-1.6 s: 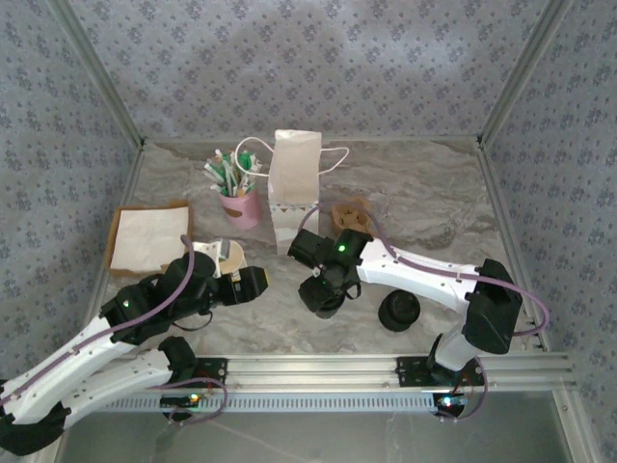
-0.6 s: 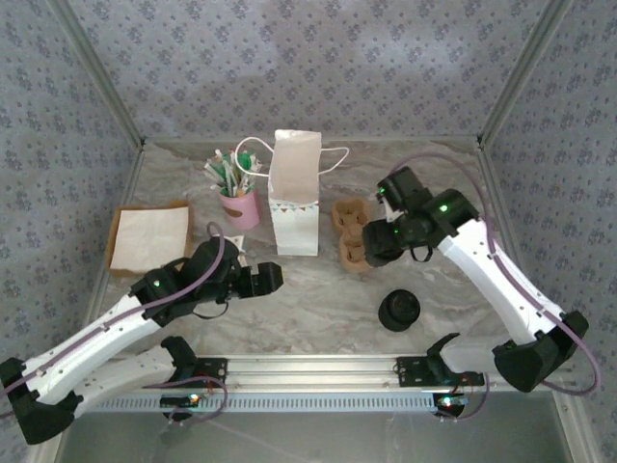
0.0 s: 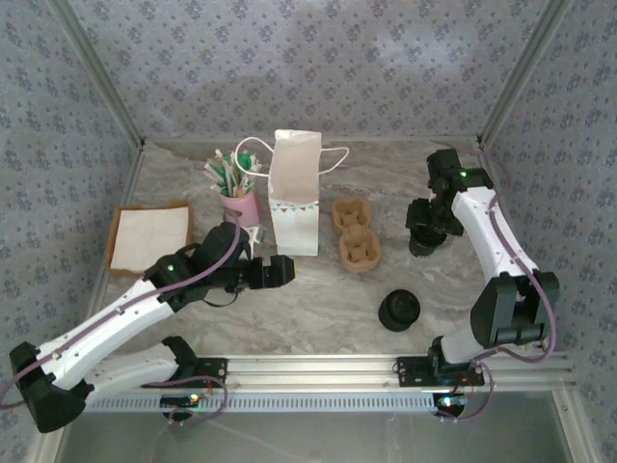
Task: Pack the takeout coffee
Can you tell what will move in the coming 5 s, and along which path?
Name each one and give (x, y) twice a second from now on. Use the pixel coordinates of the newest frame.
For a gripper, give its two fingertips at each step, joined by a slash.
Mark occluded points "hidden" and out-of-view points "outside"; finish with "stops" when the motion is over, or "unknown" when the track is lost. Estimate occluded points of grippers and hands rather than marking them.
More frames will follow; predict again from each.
robot's left gripper: (264, 273)/(293, 270) (267, 272)/(296, 269) (253, 244)/(286, 241) (230, 240)/(262, 238) (286, 259)/(302, 259) (314, 264)/(326, 263) (316, 265)/(326, 264) (317, 266)/(326, 266) (311, 266)/(320, 266) (313, 270)/(323, 270) (321, 269)/(331, 269)
robot's right gripper: (415, 226)/(444, 231) (416, 226)/(448, 233) (383, 215)/(419, 220) (354, 249)/(389, 246) (378, 229)/(410, 236) (353, 238)/(379, 238) (353, 232)/(375, 229) (348, 229)/(368, 225) (350, 237)/(371, 232) (368, 240)/(390, 236) (355, 235)/(374, 231)

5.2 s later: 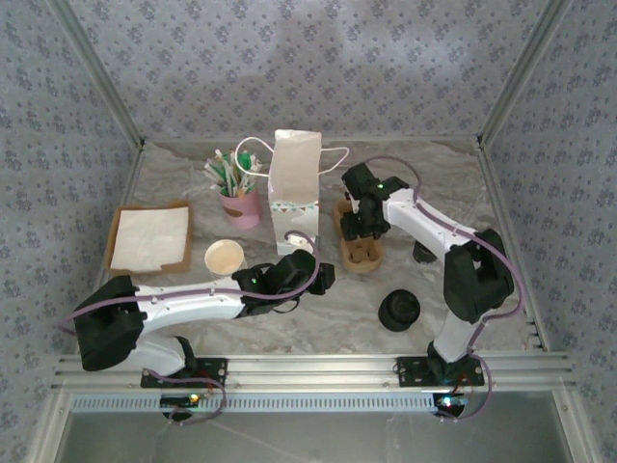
brown pulp cup carrier: (358, 234) (358, 234) (358, 234) (358, 234) (358, 234) (359, 234) (368, 226) (385, 216) (391, 215) (395, 213) (399, 210)
white paper bag: (294, 193) (294, 193) (294, 193) (294, 193) (294, 193) (294, 193) (294, 193) (294, 193) (294, 193) (297, 202) (301, 213)
robot's left gripper: (321, 269)/(331, 269) (321, 268)/(332, 269) (321, 268)/(332, 269) (320, 267)/(331, 268) (320, 267)/(330, 268) (319, 267)/(329, 268) (311, 267)/(325, 268) (261, 217)/(299, 218) (257, 189)/(276, 187) (263, 189)/(269, 189) (276, 200)/(276, 200)
robot's right gripper: (351, 235)/(369, 230) (350, 233)/(365, 229) (350, 232)/(364, 229) (349, 234)/(364, 230) (351, 234)/(362, 231) (353, 232)/(364, 229) (361, 228)/(372, 226) (381, 216)/(394, 216) (386, 217)/(398, 216) stops

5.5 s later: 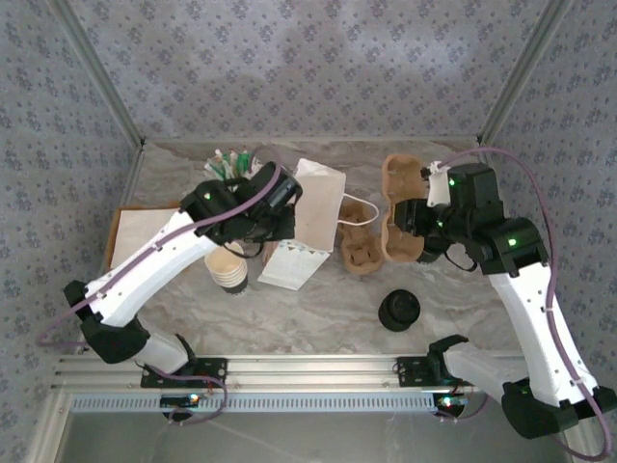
brown pulp cup carrier: (403, 207) (392, 192) (381, 177) (337, 174) (301, 177) (278, 184) (266, 196) (262, 209) (268, 214) (273, 218) (279, 222)
white paper bag: (305, 225) (304, 230) (304, 234) (287, 239) (276, 241) (273, 242) (273, 242) (273, 243) (276, 244) (279, 245) (282, 246)
robot's left gripper: (282, 225)/(282, 225) (298, 242)/(298, 242) (296, 245)/(296, 245) (275, 249)/(283, 246) (250, 259)/(263, 253) (244, 263)/(263, 256) (203, 255)/(222, 250) (194, 252)/(215, 245) (216, 249)/(230, 243) (230, 248)/(234, 246) (235, 247)/(236, 247)
robot's right gripper: (397, 211)/(410, 211) (403, 195)/(416, 195) (385, 179)/(396, 180) (334, 175)/(345, 175) (294, 180)/(304, 178) (276, 188)/(286, 185) (265, 200)/(275, 196) (259, 210)/(269, 207) (263, 218)/(273, 215) (269, 222)/(279, 219) (275, 223)/(286, 220)

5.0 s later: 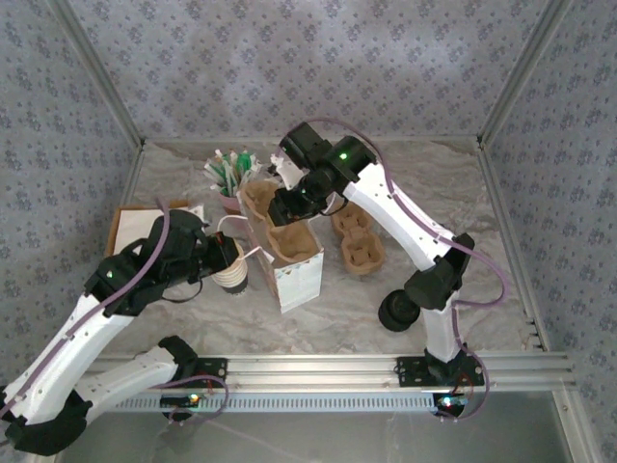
brown pulp cup carrier: (279, 222) (281, 224) (283, 228) (285, 233) (287, 236) (288, 239) (289, 242) (290, 245) (291, 248) (291, 251) (291, 254)
robot's right gripper: (276, 223)/(286, 220) (277, 228)/(288, 224) (279, 230)/(289, 224) (284, 236)/(294, 230) (282, 242)/(291, 235) (284, 245)/(293, 238) (283, 251)/(293, 244) (284, 253)/(293, 247) (285, 259)/(294, 252) (287, 263)/(296, 257) (287, 265)/(296, 258)

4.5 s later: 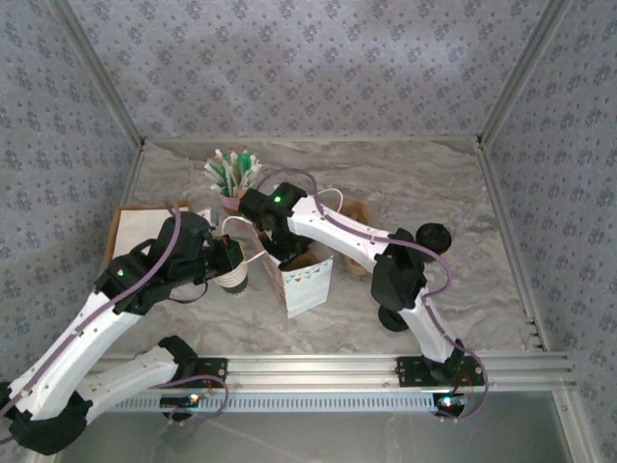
robot's left gripper: (240, 251)/(240, 251) (240, 252)/(240, 251) (240, 252)/(240, 251) (241, 251)/(241, 251) (243, 250)/(244, 249) (247, 248)/(248, 247) (248, 246)/(249, 245) (244, 243)/(244, 242) (233, 237)/(234, 237) (218, 240)/(239, 231) (207, 241)/(237, 229)
robot's right gripper: (287, 263)/(296, 256) (287, 265)/(296, 258) (286, 266)/(297, 258) (283, 264)/(300, 253) (278, 253)/(298, 240) (279, 255)/(300, 244) (276, 240)/(301, 228) (271, 228)/(298, 216) (300, 211)/(325, 199) (353, 225)/(379, 218) (368, 243)/(394, 236)

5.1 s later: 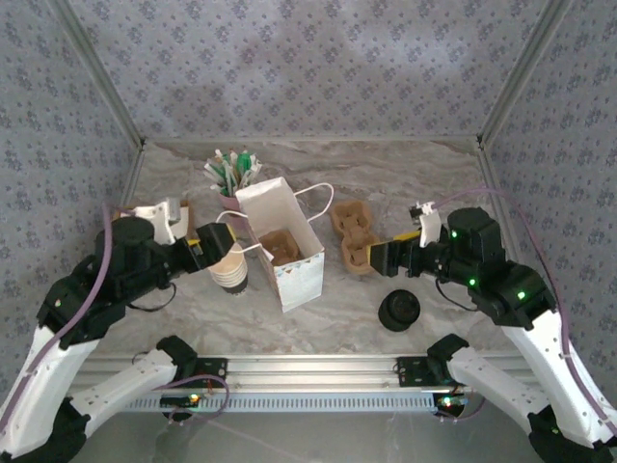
robot's left gripper: (203, 243)/(232, 231) (203, 261)/(226, 251) (213, 285)/(225, 279) (234, 298)/(244, 295) (246, 294)/(257, 293) (249, 286)/(260, 285) (248, 283)/(260, 282) (244, 284)/(257, 282) stops
robot's right gripper: (368, 249)/(394, 241) (365, 262)/(390, 254) (360, 263)/(385, 258) (352, 255)/(379, 253) (350, 258)/(378, 256) (355, 258)/(389, 256) (398, 229)/(436, 236) (425, 218)/(461, 231) (423, 222)/(455, 236) (421, 225)/(450, 239) (421, 229)/(448, 241)

